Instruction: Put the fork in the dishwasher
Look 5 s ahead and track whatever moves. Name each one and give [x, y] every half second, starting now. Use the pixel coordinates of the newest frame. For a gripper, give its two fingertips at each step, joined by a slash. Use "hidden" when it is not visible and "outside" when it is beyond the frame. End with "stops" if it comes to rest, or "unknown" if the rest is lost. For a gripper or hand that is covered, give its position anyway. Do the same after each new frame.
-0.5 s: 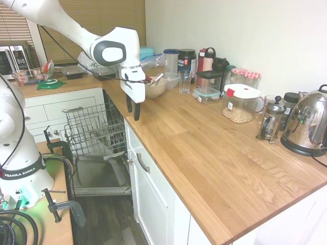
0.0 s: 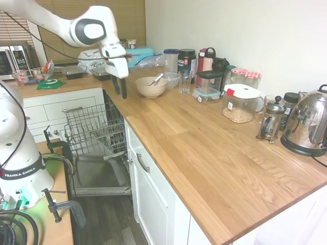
silver fork: [155, 81] [155, 81] [155, 81] [155, 81] [155, 81] [155, 81] [154, 81] [153, 82] [148, 79] [124, 71] [98, 88]
gripper: [126, 96]/[120, 92] [118, 70]/[112, 70] [130, 59]/[122, 61] [148, 69]/[139, 69] [159, 82]/[149, 81] [162, 84]/[152, 84] [160, 84]/[153, 83] [159, 83]/[155, 83] [155, 80]/[155, 80] [134, 60]/[134, 60] [101, 82]/[101, 82]

